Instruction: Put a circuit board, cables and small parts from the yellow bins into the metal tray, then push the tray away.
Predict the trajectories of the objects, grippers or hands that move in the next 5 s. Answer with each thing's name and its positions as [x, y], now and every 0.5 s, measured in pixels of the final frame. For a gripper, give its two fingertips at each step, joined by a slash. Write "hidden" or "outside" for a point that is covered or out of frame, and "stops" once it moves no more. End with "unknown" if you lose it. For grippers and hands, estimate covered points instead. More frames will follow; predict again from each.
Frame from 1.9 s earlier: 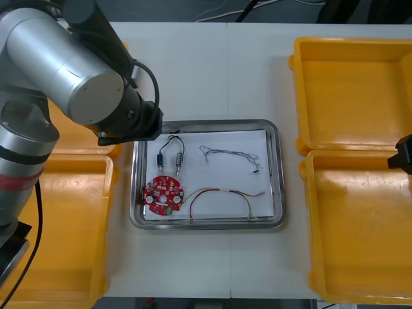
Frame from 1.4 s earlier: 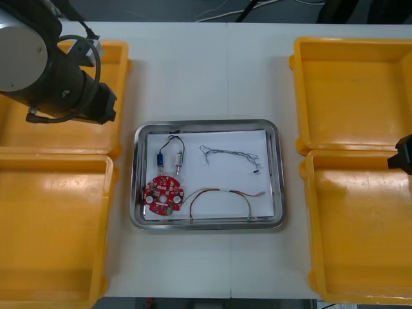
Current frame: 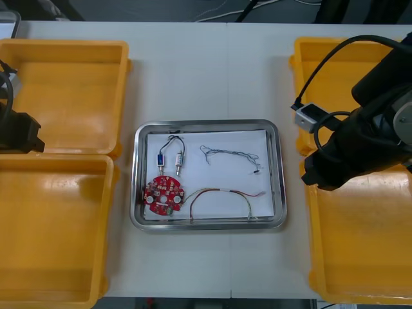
metal tray: [208, 174] [208, 174] [208, 174] [208, 174] [208, 174] [208, 174] [208, 174] [208, 174] [209, 174] [212, 171] [215, 158]
round red circuit board: [164, 195] [164, 195] [164, 195] [164, 195] [164, 195] [164, 195] [164, 195] [164, 195] [164, 194] [168, 186] [172, 176]
wired pair of small solenoids: [171, 154] [171, 154] [171, 154] [171, 154] [171, 154] [171, 154] [171, 154] [171, 154] [172, 154] [179, 148] [181, 138]
thin grey cable: [230, 156] [230, 156] [230, 156] [230, 156] [230, 156] [230, 156] [230, 156] [230, 156] [232, 157] [238, 155] [240, 143]
robot's left gripper: [42, 149]/[16, 149] [47, 141]/[22, 141] stops
robot's right gripper: [305, 182]/[321, 169] [273, 192]/[285, 173] [245, 208]/[253, 186] [227, 224]/[233, 202] [222, 236]/[226, 213] [219, 237]/[223, 215] [215, 237]/[219, 215] [211, 239]/[214, 216] [209, 238]/[211, 217] [209, 227]/[210, 221] [215, 212]/[215, 206]

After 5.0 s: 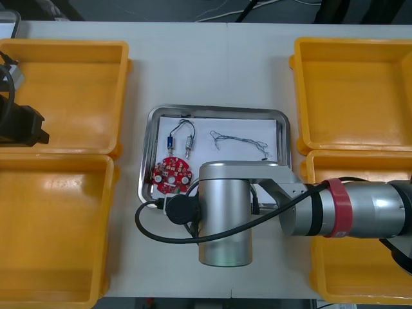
metal tray: [215, 158] [219, 145] [214, 141] [215, 129] [215, 116] [213, 106] [210, 96] [210, 84] [210, 73] [210, 65] [210, 63]
round red circuit board: [172, 176] [176, 164] [173, 160] [174, 148] [175, 135] [173, 124] [171, 113] [171, 101] [171, 89] [171, 83] [172, 80]
wired pair of small solenoids: [181, 138] [184, 127] [179, 124] [180, 112] [181, 100] [179, 90] [178, 80] [177, 70] [178, 59] [178, 52] [178, 50]
thin grey cable: [240, 143] [243, 131] [237, 125] [237, 113] [237, 102] [235, 92] [232, 83] [231, 71] [232, 62] [230, 55] [231, 52]
multicoloured wire harness: hidden [232, 171] [229, 164] hidden hidden hidden [224, 118] [223, 106] [225, 95] [224, 88] [225, 85]
robot's right gripper: [215, 212]/[215, 206] [219, 198]/[220, 192] [216, 192]/[216, 186] [215, 180]/[215, 174] [216, 164]/[216, 159] [215, 151]/[215, 146] [211, 139]/[211, 134] [210, 127]/[210, 122] [209, 115]/[209, 111] [209, 107]/[209, 102] [210, 104]/[210, 99]

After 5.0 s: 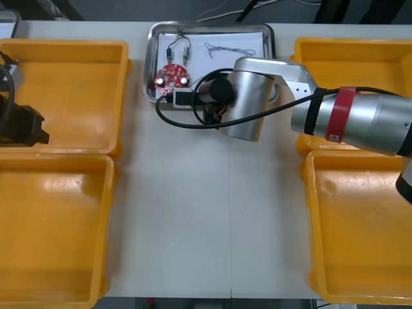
robot's right gripper: [210, 104]/[210, 99] [212, 113]/[213, 94] [217, 125]/[218, 105] [219, 125]/[226, 104] [237, 120]/[252, 102] [276, 120]/[296, 108] [322, 120]/[344, 113] [373, 132]/[398, 129] [406, 144]/outside outside [401, 157]/outside

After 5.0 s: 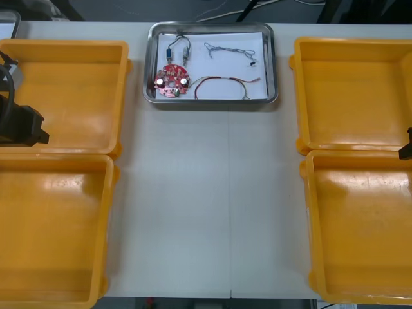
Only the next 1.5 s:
robot's right gripper: [401, 157]/outside [391, 161]/outside stops

